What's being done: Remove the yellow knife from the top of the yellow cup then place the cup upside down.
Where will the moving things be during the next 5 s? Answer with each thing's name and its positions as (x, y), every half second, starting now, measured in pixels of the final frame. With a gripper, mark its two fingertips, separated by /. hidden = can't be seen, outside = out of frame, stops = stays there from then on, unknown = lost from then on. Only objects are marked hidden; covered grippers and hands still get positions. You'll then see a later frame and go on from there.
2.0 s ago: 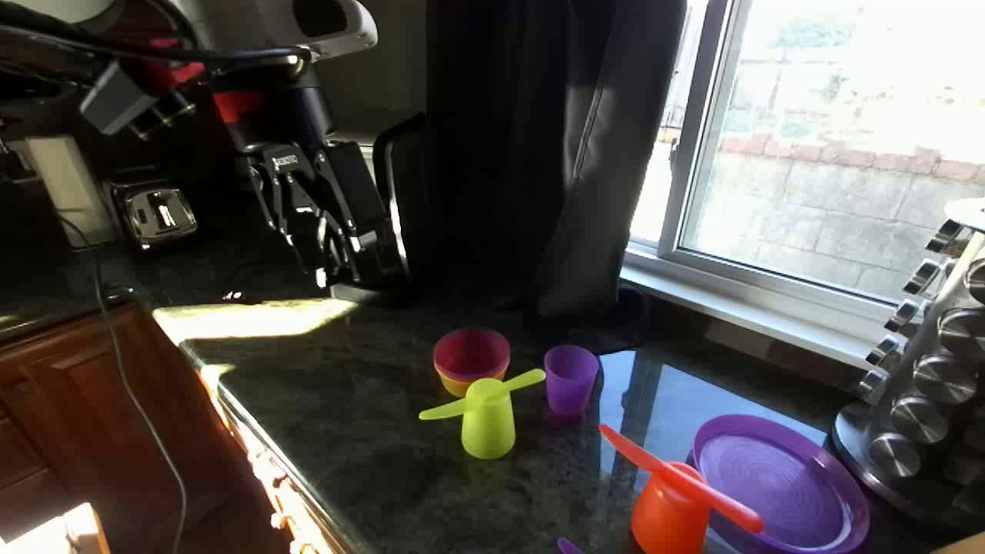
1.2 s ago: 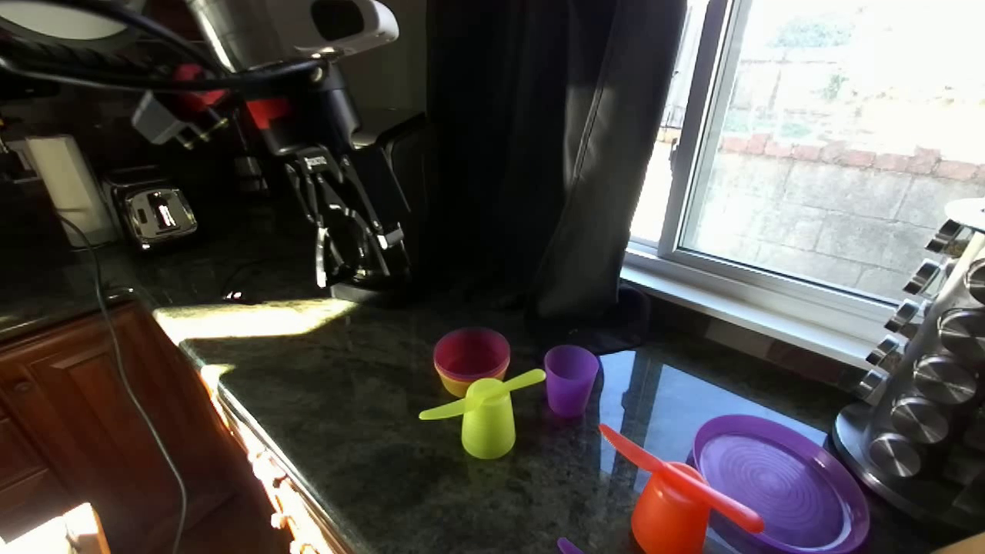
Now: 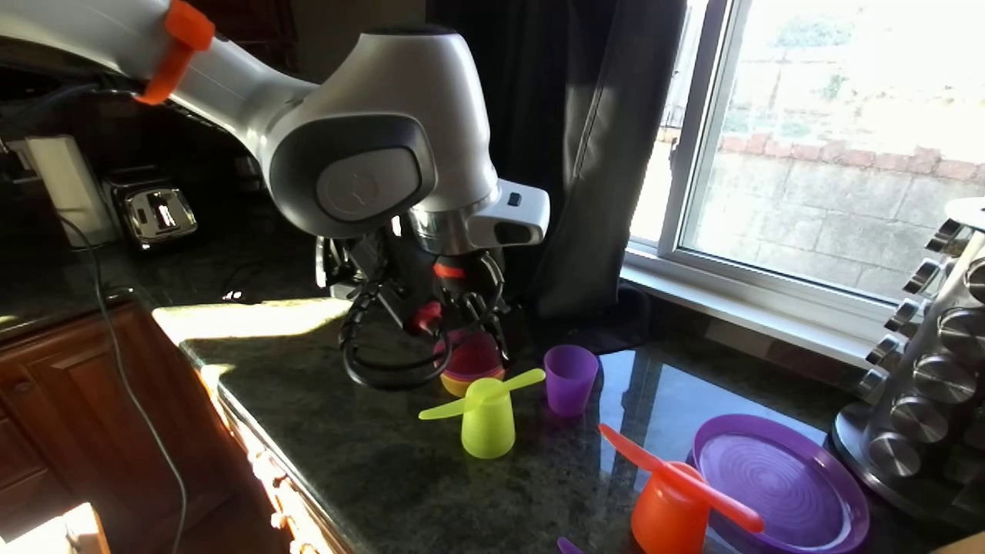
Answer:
yellow-green plastic knife: (482, 396) (482, 396) (482, 396) (482, 396) (484, 400) (486, 402) (472, 385) (456, 380) (457, 418) (457, 467) (467, 499)
gripper: (509, 362)/(471, 324) (511, 364)/(474, 325) (521, 386)/(487, 345) (530, 407)/(497, 365) (530, 403)/(512, 381) (530, 394)/(522, 384) (512, 380)/(504, 369) (499, 381)/(492, 368) (498, 416)/(492, 400) (503, 463)/(495, 446) (512, 503)/(504, 486)

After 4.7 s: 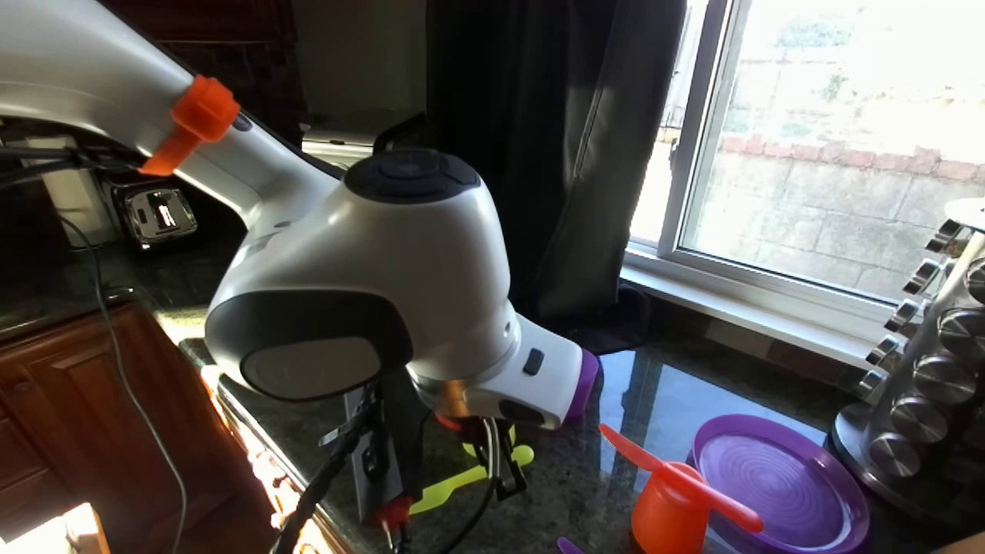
yellow-green plastic knife: (457, 483) (472, 507) (483, 525) stops
gripper: (502, 478)/(494, 461) (518, 509)/(510, 492) (538, 526)/(517, 485) (549, 518)/(515, 456) (542, 511)/(525, 443) (517, 486)/(516, 420) (512, 466)/(522, 403) (490, 455)/(508, 396) (488, 452)/(508, 396) (486, 450)/(508, 397) (487, 454)/(507, 405)

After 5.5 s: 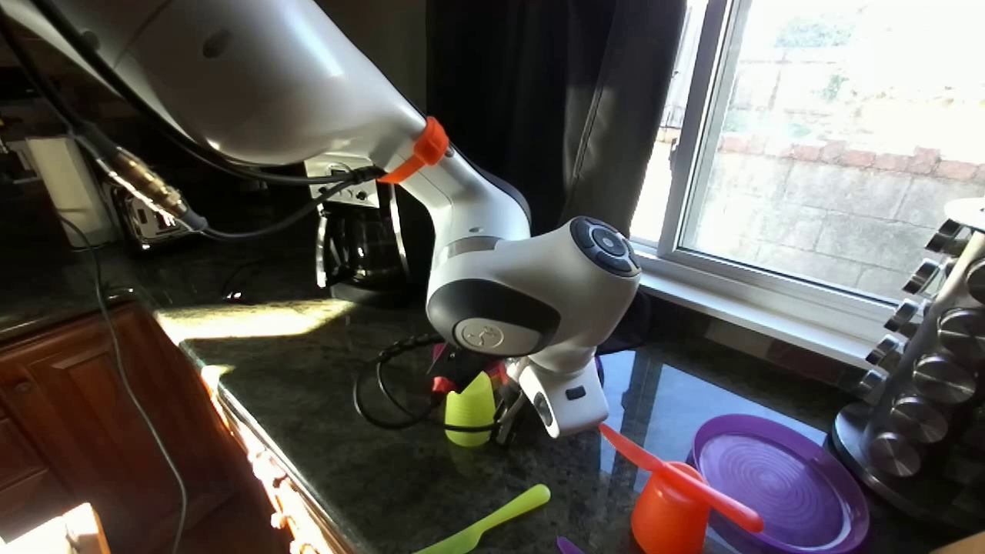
gripper: (493, 443)/(502, 421) (493, 442)/(502, 419) (479, 451)/(500, 400) (461, 446)/(482, 396) (461, 441)/(477, 402) (464, 440)/(479, 401) (486, 431)/(495, 389) (498, 435)/(505, 390) (511, 446)/(516, 400) (508, 440)/(513, 394) (501, 444)/(506, 399)

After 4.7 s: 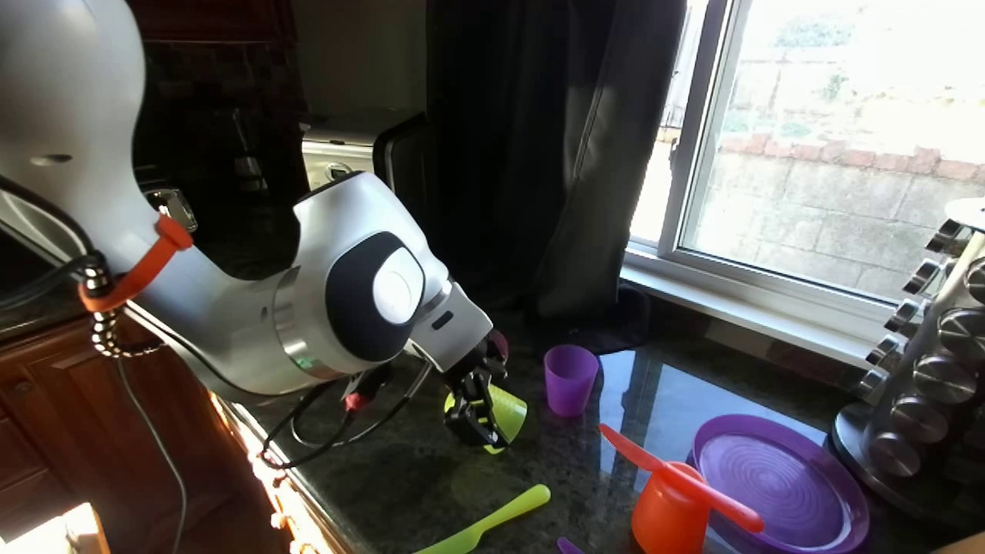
yellow-green plastic cup: (486, 417) (471, 423) (431, 422) (435, 410) stops
gripper: (503, 440)/(508, 396) (494, 451)/(502, 399) (490, 458)/(500, 402) (488, 468)/(500, 409) (462, 479)/(476, 419) (493, 449)/(505, 388) (468, 458)/(485, 395) (445, 455)/(466, 396) (440, 456)/(463, 400) (433, 446)/(450, 409) (440, 435)/(442, 430)

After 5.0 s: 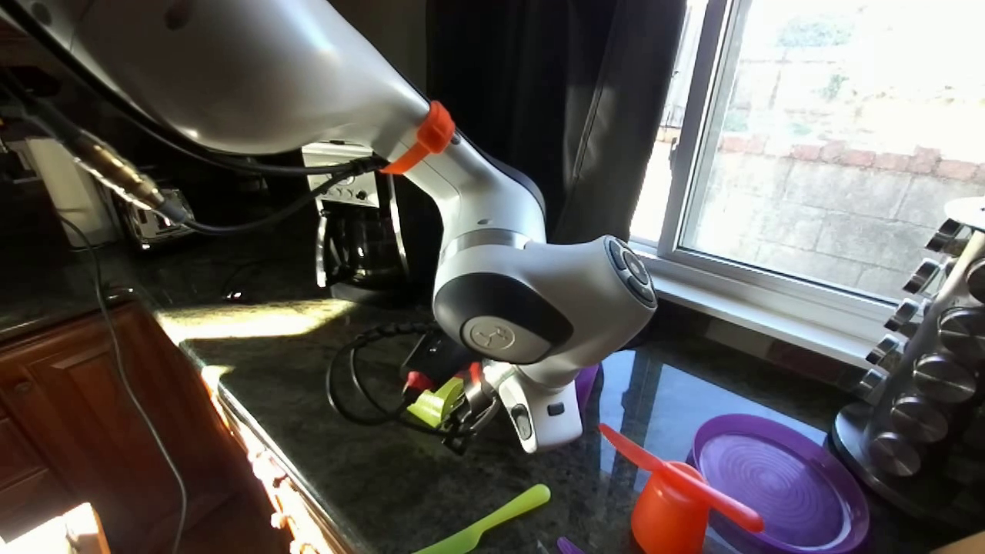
yellow-green plastic cup: (439, 403) (439, 401) (459, 413) (476, 403) (493, 397) (508, 392) (511, 398) (508, 408) (505, 418) (500, 425) (495, 433)
gripper: (440, 435)/(442, 430) (454, 430)/(455, 428) (487, 439)/(487, 437) (501, 415)/(500, 413) (512, 391)/(512, 390) (526, 394)/(526, 392) (527, 397)/(527, 395) (524, 411)/(523, 409) (517, 425)/(517, 424) (513, 443)/(513, 435) (513, 460)/(511, 416)

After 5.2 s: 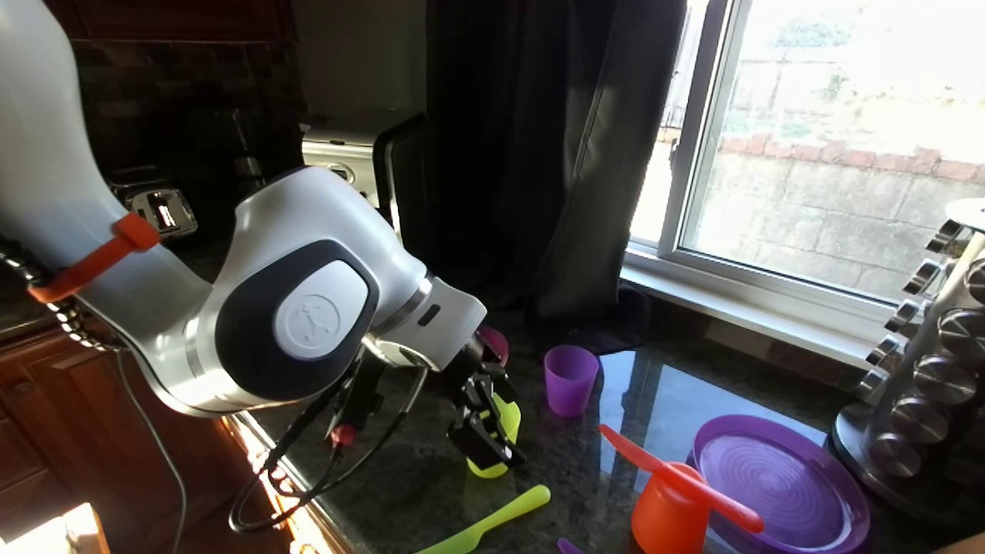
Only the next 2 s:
gripper: (518, 460)/(513, 404) (518, 452)/(500, 396) (506, 430)/(486, 379) (508, 427)/(491, 373) (506, 414)/(490, 349)

